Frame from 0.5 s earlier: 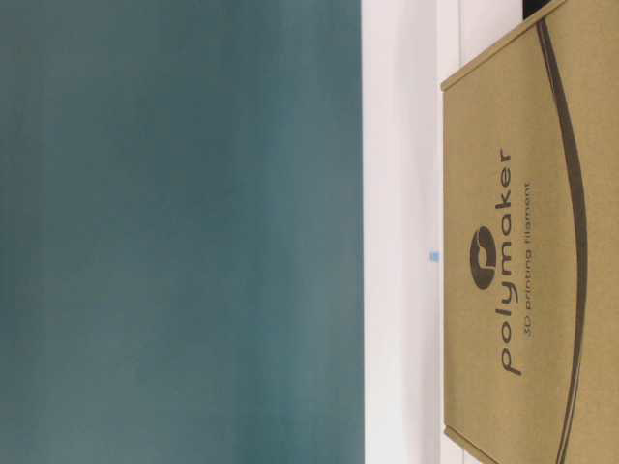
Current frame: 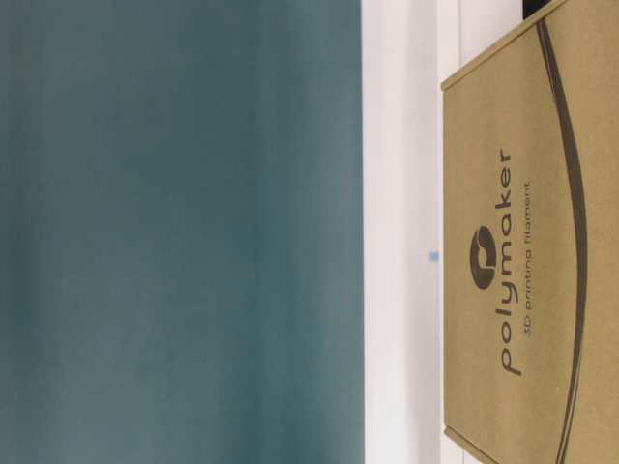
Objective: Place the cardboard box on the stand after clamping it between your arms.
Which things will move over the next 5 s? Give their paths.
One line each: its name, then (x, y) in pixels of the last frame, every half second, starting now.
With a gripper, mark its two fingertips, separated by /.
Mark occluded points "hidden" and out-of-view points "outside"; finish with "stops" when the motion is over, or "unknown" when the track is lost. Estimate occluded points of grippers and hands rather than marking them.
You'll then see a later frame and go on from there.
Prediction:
brown Polymaker cardboard box: (585, 259) (585, 259) (585, 259) (585, 259) (585, 254) (583, 255) (534, 256) (450, 255) (366, 254) (329, 255) (332, 262)
right gripper: outside outside outside outside (561, 39)/(567, 28) (562, 47)/(568, 36) (523, 51)/(529, 40) (455, 49)/(461, 37) (387, 47)/(392, 34) (358, 60)/(364, 46) (360, 80)/(366, 67)

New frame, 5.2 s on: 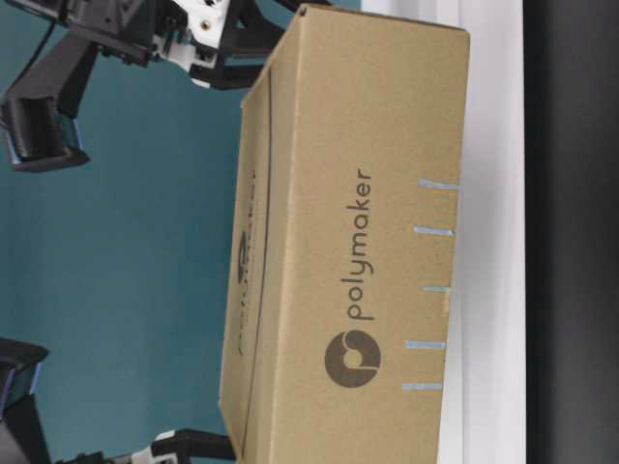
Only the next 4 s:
brown Polymaker cardboard box: (337, 266) (349, 268) (362, 271) (372, 273) stops
left gripper: (327, 454)/(323, 462) (339, 450)/(338, 459) (350, 445)/(352, 455) (359, 442)/(363, 452) (354, 441)/(358, 452) (334, 443)/(338, 454) outside outside outside
right gripper: (362, 87)/(368, 74) (371, 100)/(378, 88) (381, 113)/(388, 101) (386, 123)/(393, 113) (375, 125)/(382, 115) (350, 118)/(357, 109) (269, 57)/(276, 49) outside outside

